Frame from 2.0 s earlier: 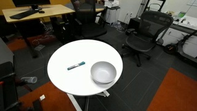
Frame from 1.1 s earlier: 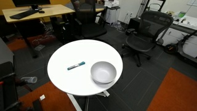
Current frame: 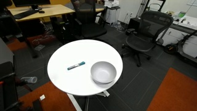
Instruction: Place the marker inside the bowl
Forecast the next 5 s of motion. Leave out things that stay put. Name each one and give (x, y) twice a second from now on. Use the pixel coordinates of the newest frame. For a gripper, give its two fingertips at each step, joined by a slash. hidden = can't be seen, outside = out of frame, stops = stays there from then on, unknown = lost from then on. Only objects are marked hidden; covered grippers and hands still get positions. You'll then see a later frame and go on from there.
teal marker: (76, 66) (76, 66) (76, 66) (76, 66) (76, 66) (76, 66) (76, 66) (76, 66) (76, 66) (77, 65) (80, 58)
gripper: (24, 40)/(19, 31) (41, 49)/(35, 40) (52, 55)/(47, 47) (57, 60)/(53, 51) (64, 62)/(61, 54) (71, 65)/(67, 57) (75, 67)/(71, 59) (78, 68)/(74, 61) (79, 68)/(77, 64) (79, 67)/(78, 65) (82, 59)/(82, 58)

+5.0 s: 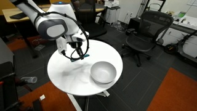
teal marker: (80, 58) (86, 51) (95, 50) (103, 56) (105, 63) (104, 65) (103, 68) (103, 72) (103, 75) stops
gripper: (82, 59)/(82, 58) (88, 51)/(87, 49) (98, 51)/(97, 49) (105, 58)/(104, 56) (107, 64)/(106, 62) (106, 66)/(106, 64) (104, 72)/(103, 70) (105, 74)/(103, 71) (109, 70)/(105, 61) (103, 56)/(98, 46) (85, 48)/(81, 38)

